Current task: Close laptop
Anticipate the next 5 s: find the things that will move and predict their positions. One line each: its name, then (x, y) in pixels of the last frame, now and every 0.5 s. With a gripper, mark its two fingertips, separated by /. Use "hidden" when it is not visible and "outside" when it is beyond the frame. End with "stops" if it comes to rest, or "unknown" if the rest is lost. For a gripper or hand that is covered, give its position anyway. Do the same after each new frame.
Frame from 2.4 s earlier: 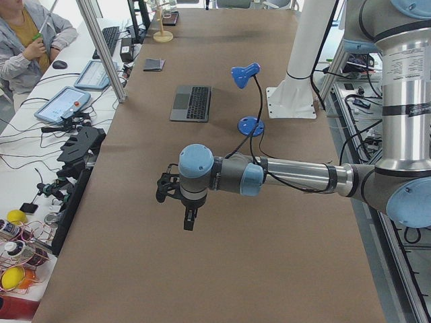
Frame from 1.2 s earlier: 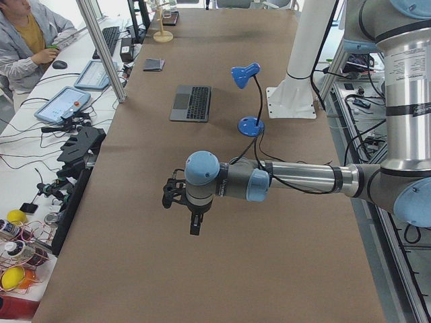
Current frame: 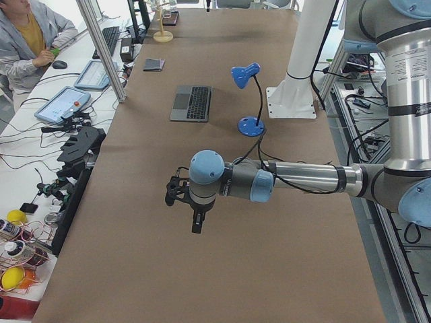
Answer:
robot's left gripper: (197, 227)/(202, 203) (197, 221)/(202, 197) (195, 213)/(198, 194) (196, 182)/(198, 168) (203, 133)/(203, 133) (216, 107)/(216, 107) (226, 100)/(226, 100) (221, 92)/(221, 92) (216, 93)/(216, 93) (210, 93)/(210, 93) (206, 95)/(206, 95)
robot's right gripper: (208, 9)/(207, 4) (208, 11)/(208, 6) (207, 12)/(207, 8) (207, 18)/(207, 14) (213, 33)/(213, 30) (224, 46)/(224, 45) (228, 56)/(228, 56) (221, 56)/(221, 56) (214, 58)/(214, 58) (211, 58)/(211, 58) (210, 56)/(210, 56)

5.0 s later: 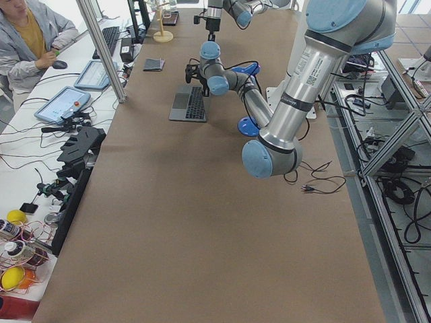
robot's left gripper: (206, 95)/(206, 95) (202, 93)/(202, 93) (189, 96)/(189, 96) (180, 104)/(180, 104) (174, 107)/(174, 107) (171, 113)/(171, 113) (169, 114)/(169, 114) (159, 118)/(161, 113) (163, 159)/(171, 144) (186, 208)/(194, 189) (195, 231)/(199, 208)
robot's right gripper: (210, 56)/(210, 56) (209, 61)/(209, 61) (202, 64)/(202, 64) (186, 71)/(186, 71) (176, 78)/(176, 78) (176, 82)/(176, 82) (177, 84)/(177, 84) (172, 62)/(174, 61) (185, 24)/(188, 20) (204, 12)/(204, 7) (207, 9)/(207, 4)

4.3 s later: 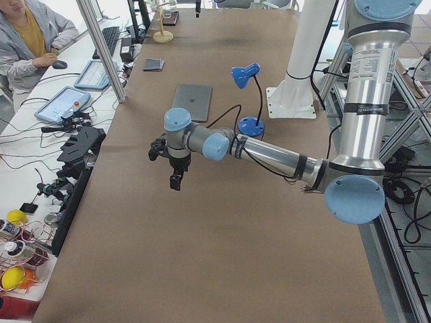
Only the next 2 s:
robot's left gripper: (178, 190)/(186, 172) (193, 226)/(198, 204) (195, 232)/(198, 208) stops
robot's right gripper: (197, 15)/(198, 11) (207, 10)/(207, 4) stops

